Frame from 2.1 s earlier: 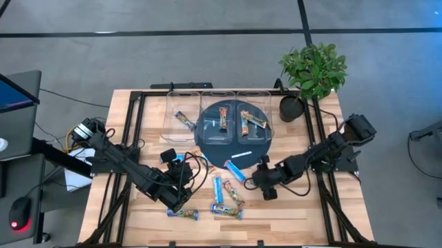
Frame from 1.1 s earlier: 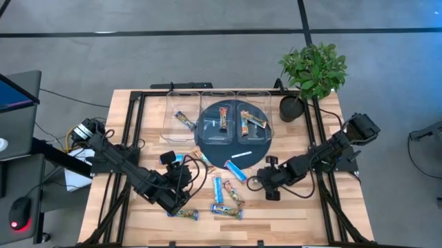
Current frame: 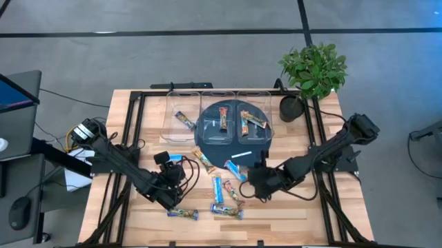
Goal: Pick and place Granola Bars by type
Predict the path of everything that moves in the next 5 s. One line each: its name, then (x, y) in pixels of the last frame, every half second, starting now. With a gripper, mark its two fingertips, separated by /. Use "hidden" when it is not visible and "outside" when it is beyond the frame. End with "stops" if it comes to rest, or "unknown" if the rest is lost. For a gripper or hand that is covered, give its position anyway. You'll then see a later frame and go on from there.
orange granola bar: (249, 175) (245, 120) hidden hidden hidden (247, 109) stops
robot's left gripper: (179, 165)/(181, 170) (176, 171)/(178, 176) (177, 175)/(179, 180) (177, 175)/(179, 180) (183, 192)/(184, 198) (189, 201)/(189, 207) (188, 209)/(187, 217) (187, 208)/(187, 220) (183, 208)/(184, 220) (181, 207)/(181, 216) (182, 205)/(182, 210)
robot's right gripper: (248, 171)/(248, 168) (246, 125)/(248, 123) (254, 109)/(257, 108) (252, 110)/(257, 106) (236, 117)/(242, 109) (234, 137)/(237, 127) (234, 142)/(236, 133) stops

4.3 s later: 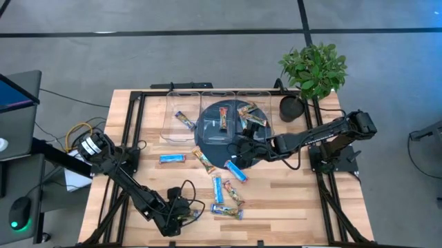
blue and purple granola bar: (184, 214) (184, 209) (184, 205) (184, 201) (184, 161) (182, 121) hidden hidden hidden hidden (180, 110)
robot's left gripper: (182, 207)/(182, 218) (181, 207)/(180, 213) (183, 205)/(183, 209) (185, 196)/(186, 201) (181, 156)/(182, 158) (180, 120)/(181, 122) (178, 109)/(180, 110) (179, 105)/(181, 107) (178, 108)/(181, 111) (178, 104)/(183, 109) (184, 122)/(186, 127)
robot's right gripper: (232, 144)/(235, 134) (232, 144)/(235, 134) (232, 146)/(235, 136) (232, 146)/(235, 137) (233, 147)/(235, 137) (233, 146)/(236, 136) (233, 146)/(236, 136) (235, 146)/(238, 137) (235, 146)/(238, 137) (235, 146)/(238, 136) (235, 153)/(237, 144)

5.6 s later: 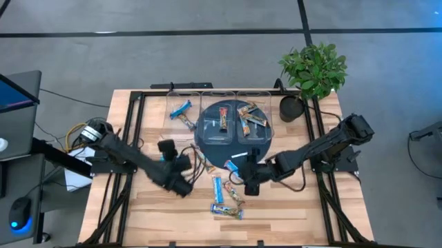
robot's left gripper: (176, 151)/(178, 157) (180, 169)/(182, 175) (178, 174)/(180, 179) stops

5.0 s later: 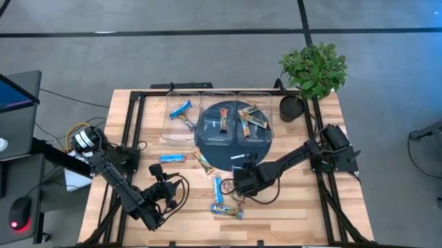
blue and red granola bar: (236, 177) (227, 175) (215, 137) (212, 115) (214, 111) (213, 121) stops
robot's left gripper: (179, 173)/(182, 178) (179, 173)/(182, 178) (179, 173)/(182, 179) (179, 173)/(182, 179) (180, 173)/(183, 178) (180, 173)/(183, 178) (180, 173)/(183, 178) (184, 171)/(186, 176) (185, 171)/(187, 176) (188, 165)/(190, 170) (189, 173)/(190, 179)
robot's right gripper: (243, 172)/(243, 169) (232, 173)/(233, 170) (215, 138)/(216, 135) (213, 114)/(215, 112) (214, 112)/(216, 109) (212, 115)/(218, 108) (211, 140)/(212, 130) (235, 174)/(235, 164) (248, 183)/(249, 174) (241, 195)/(243, 185) (233, 194)/(237, 184)

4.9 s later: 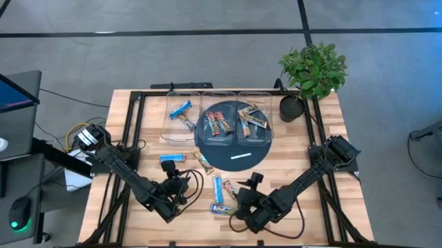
blue and purple granola bar: (227, 211) (227, 211) (227, 211) (227, 211) (228, 211) (229, 211) (230, 211) (230, 211) (230, 211) (233, 214) (224, 202)
robot's left gripper: (188, 171)/(190, 176) (200, 192)/(200, 199) (210, 209)/(208, 215) (218, 207)/(214, 217) (229, 215)/(224, 225) (232, 214)/(227, 224) (233, 209)/(230, 220) (231, 206)/(228, 216) (230, 207)/(228, 214) (232, 210)/(230, 216) (224, 202)/(222, 208)
robot's right gripper: (234, 193)/(237, 183) (232, 196)/(236, 186) (238, 200)/(242, 190) (239, 203)/(243, 192) stops

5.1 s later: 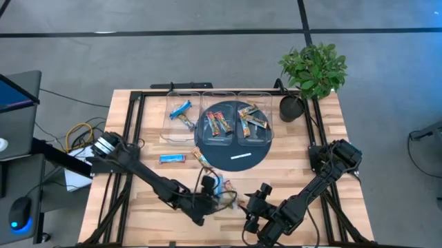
blue and purple granola bar: (222, 200) (195, 156) (175, 115) hidden hidden hidden hidden hidden (179, 115) stops
robot's left gripper: (221, 197)/(219, 203) (194, 152)/(195, 157) (169, 113)/(173, 117) (168, 102)/(172, 106) (178, 102)/(181, 106) (174, 104)/(177, 107) (177, 106)/(181, 110) (179, 109)/(183, 114) (189, 133)/(190, 139) (185, 152)/(185, 159) (183, 161)/(182, 168)
robot's right gripper: (240, 205)/(244, 195) (240, 205)/(244, 195) (239, 205)/(244, 195) (239, 205)/(243, 194) (239, 205)/(243, 195) (239, 205)/(243, 195) (239, 205)/(243, 194) (238, 203)/(242, 193) (229, 194)/(235, 185) stops

